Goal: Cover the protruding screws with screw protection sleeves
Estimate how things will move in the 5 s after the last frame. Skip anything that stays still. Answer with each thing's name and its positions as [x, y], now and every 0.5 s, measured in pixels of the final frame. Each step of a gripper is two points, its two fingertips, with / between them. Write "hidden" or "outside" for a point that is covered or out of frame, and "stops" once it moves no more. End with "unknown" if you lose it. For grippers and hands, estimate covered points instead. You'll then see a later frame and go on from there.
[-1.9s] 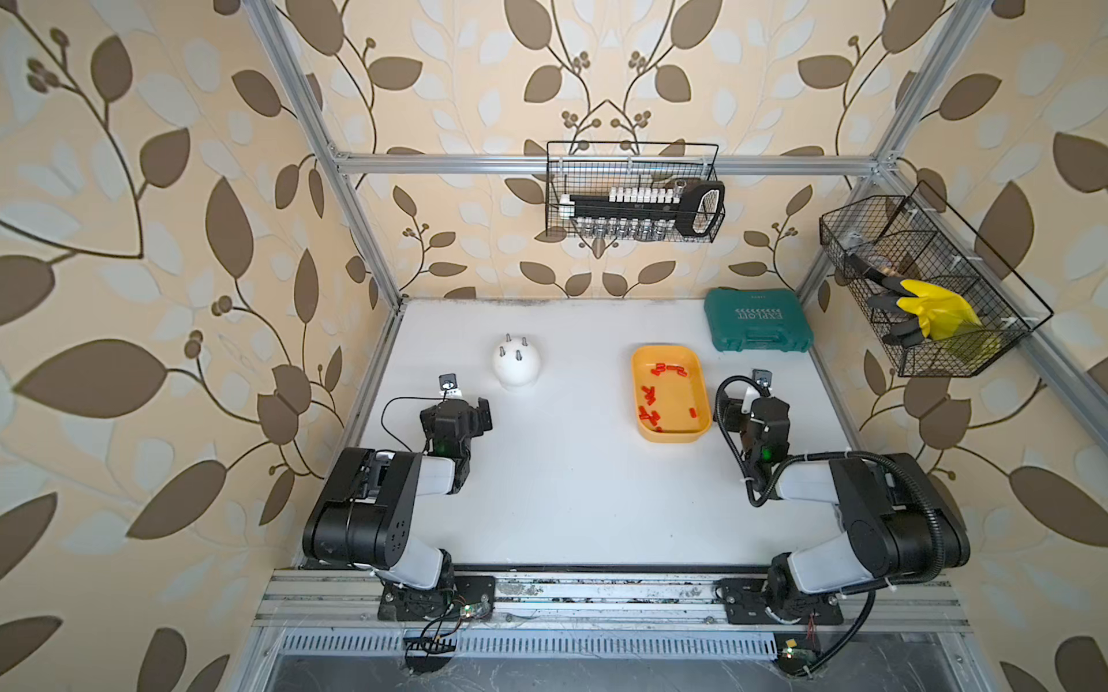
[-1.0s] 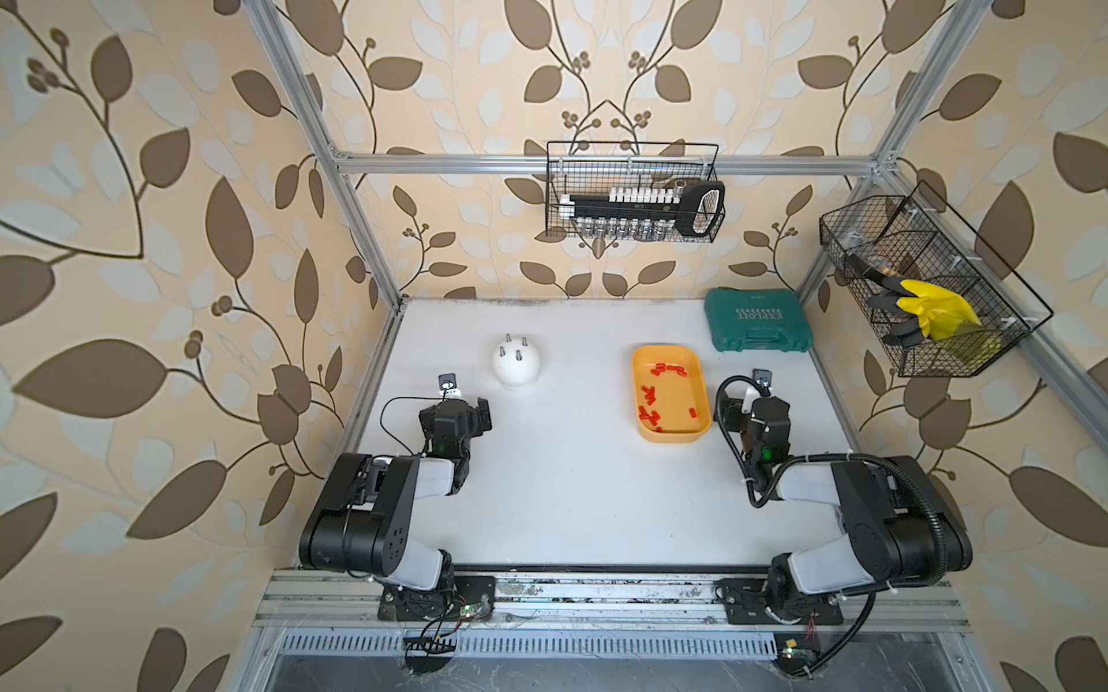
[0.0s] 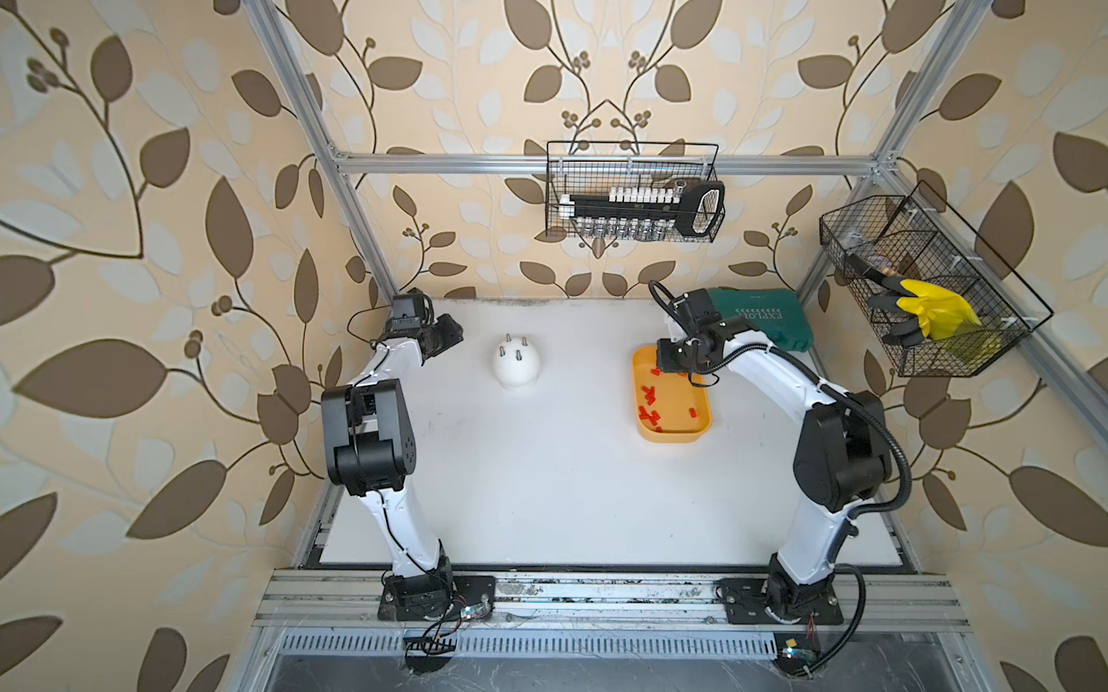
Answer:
white dome with protruding screws: [516, 360] [525, 363] [536, 367] stops
robot's left gripper: [450, 336]/[463, 328] [488, 346]/[502, 340] [505, 370]/[516, 366] [502, 365]/[514, 359] [510, 364]/[523, 358] stops
robot's right gripper: [658, 363]/[667, 363] [651, 386]/[660, 386] [651, 389]/[658, 390] [652, 397]/[658, 397] [651, 399]/[659, 399] [648, 395]/[655, 395] [645, 401]/[652, 401] [650, 401]/[661, 401] [650, 406]/[661, 407] [648, 409]/[657, 410] [649, 404]/[651, 404]

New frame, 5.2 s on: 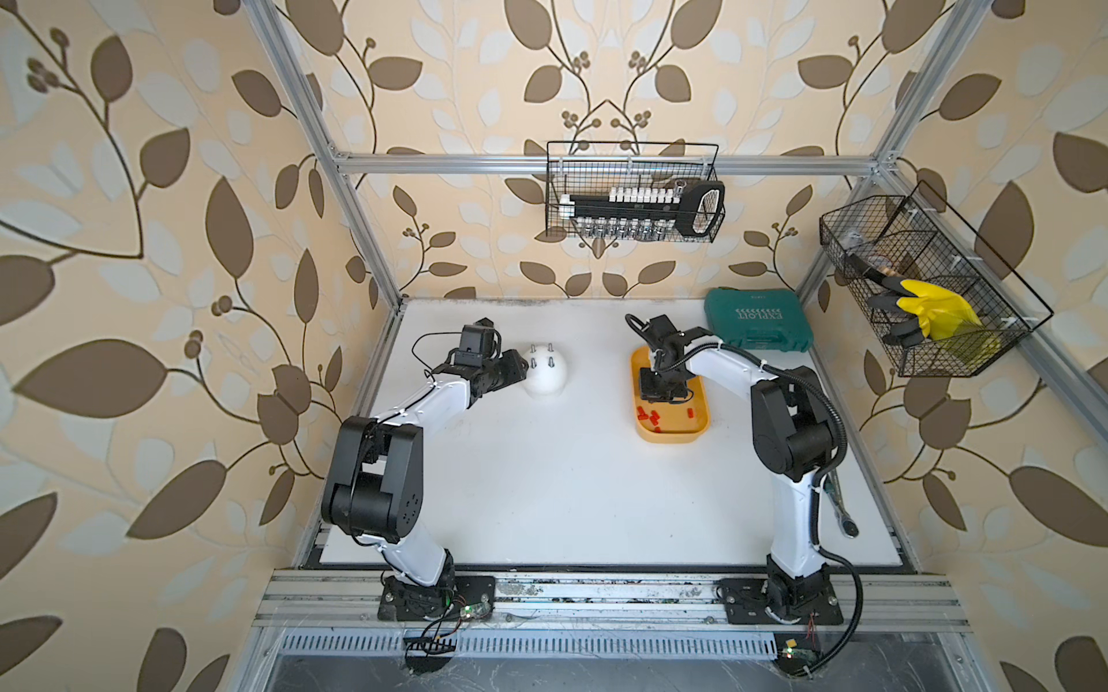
red screw protection sleeve: hidden hidden [609, 363] [597, 391] [596, 398] stops
robot's left gripper: [513, 371]/[527, 365] [519, 363]/[534, 358] [553, 362]/[564, 365] [573, 364]/[578, 374] [589, 383]/[594, 396] [591, 386]/[596, 398] [587, 386]/[592, 396] [586, 385]/[590, 398] [595, 393]/[597, 402] stops
robot's right gripper: [651, 400]/[652, 400] [654, 367]/[656, 367] [611, 365]/[612, 364] [599, 397]/[598, 396] [597, 402]/[597, 401] stops

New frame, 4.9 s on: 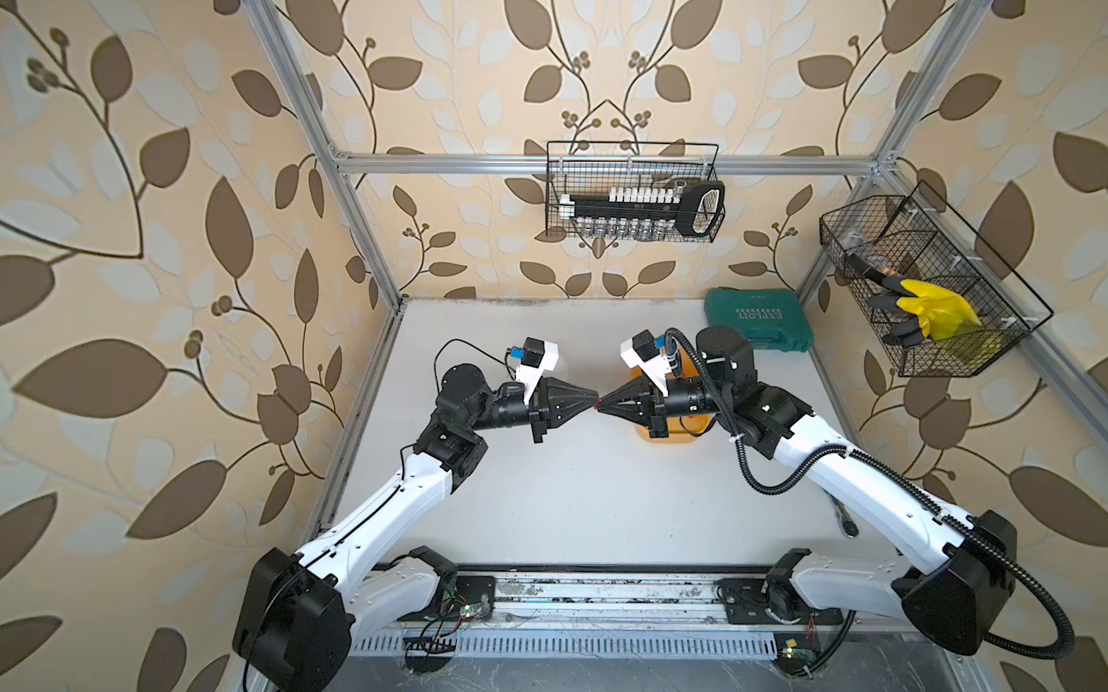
red screw protection sleeve: [599, 401] [598, 393] [596, 381] [595, 381] [600, 382] [602, 381] hidden [604, 377] stops
robot's left gripper: [598, 398]/[598, 399] [589, 375]/[589, 376] [594, 374]/[595, 374] [594, 376]/[595, 377] [599, 379]/[599, 380] stops
robot's right gripper: [597, 407]/[597, 407] [613, 420]/[630, 390] [594, 397]/[616, 376] [585, 392]/[604, 372] [591, 393]/[604, 377] [592, 391]/[602, 379] [592, 383]/[601, 374] stops

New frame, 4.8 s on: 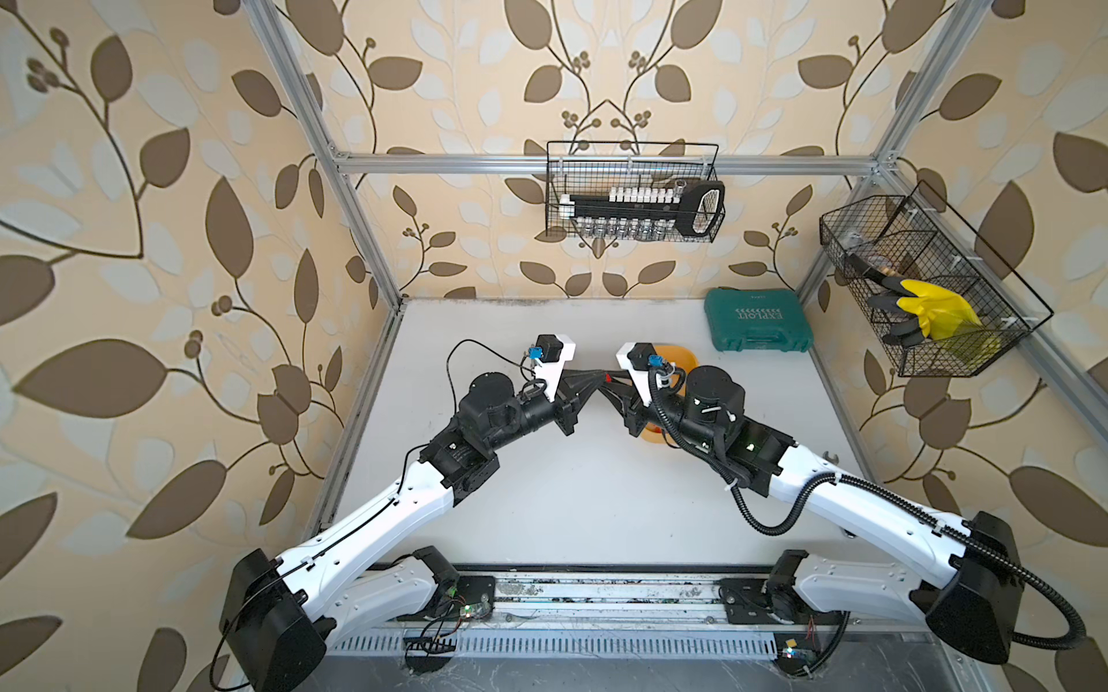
red screw protection sleeve: [608, 377] [608, 377] [609, 379] [606, 386] [583, 353] hidden hidden hidden hidden hidden hidden
robot's left gripper: [604, 376]/[605, 377] [604, 376]/[605, 377] [605, 377]/[606, 378] [603, 383]/[604, 384] [580, 346]/[580, 347] [547, 348]/[548, 348] [532, 338]/[532, 338] [530, 349]/[531, 349] stops
robot's right gripper: [596, 381]/[602, 374] [597, 381]/[601, 377] [597, 382]/[605, 373] [628, 400]/[646, 382] [631, 414]/[650, 398] [618, 433]/[636, 417] stops

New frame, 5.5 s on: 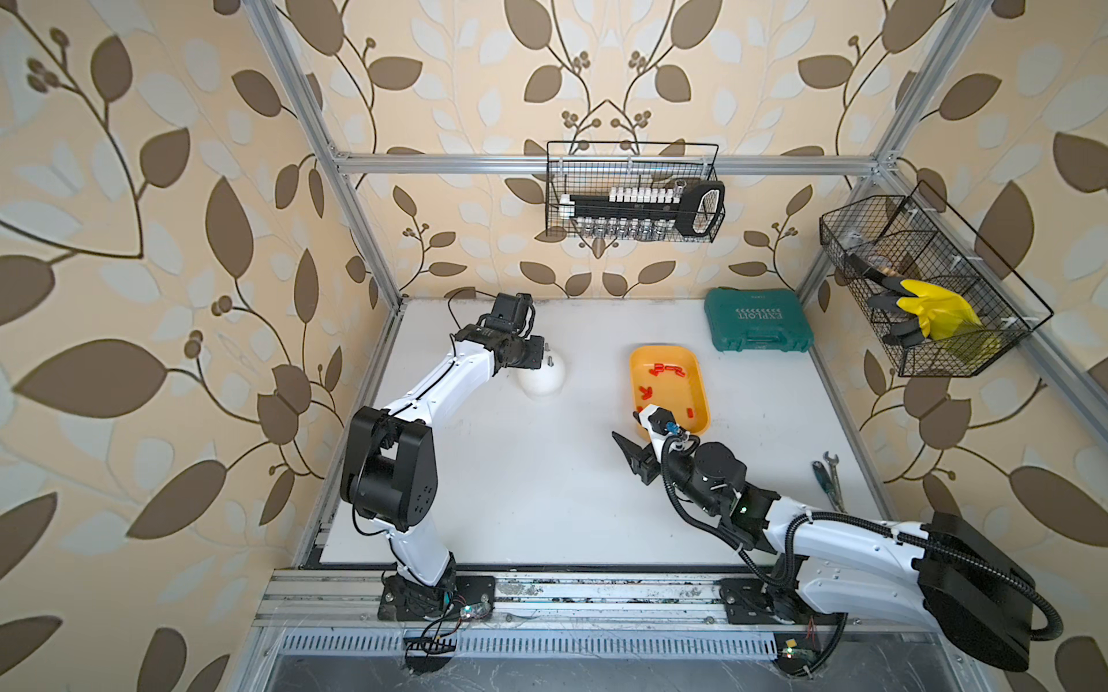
robot's left gripper: [532, 354]/[533, 354] [531, 356]/[532, 357] [531, 361]/[532, 361] [532, 365]/[532, 365] [532, 368]/[534, 368] [532, 372]/[533, 372] stops

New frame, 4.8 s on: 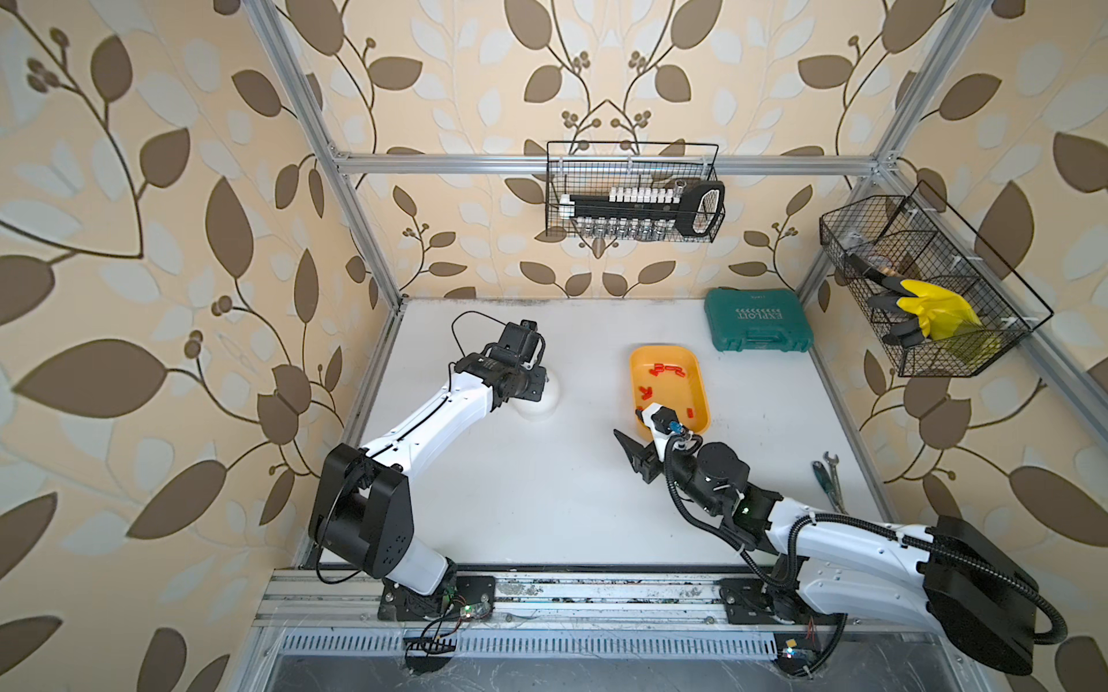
robot's left gripper: [528, 381]/[529, 381] [528, 373]/[529, 373] [528, 375]/[529, 375] [529, 375]/[530, 375] [530, 376]/[531, 376] [528, 381]/[529, 381] [529, 382]/[530, 382] [530, 389]/[531, 389] [517, 373]/[518, 373] [483, 374]/[484, 374] [516, 386]/[517, 386]
robot's right gripper: [615, 432]/[635, 414] [615, 432]/[635, 414] [615, 432]/[635, 414] [615, 432]/[635, 414] [615, 432]/[635, 414] [615, 431]/[636, 414] [615, 431]/[636, 413] [615, 431]/[636, 413] [612, 411]/[634, 395] [596, 397]/[615, 382] [611, 397]/[630, 380]

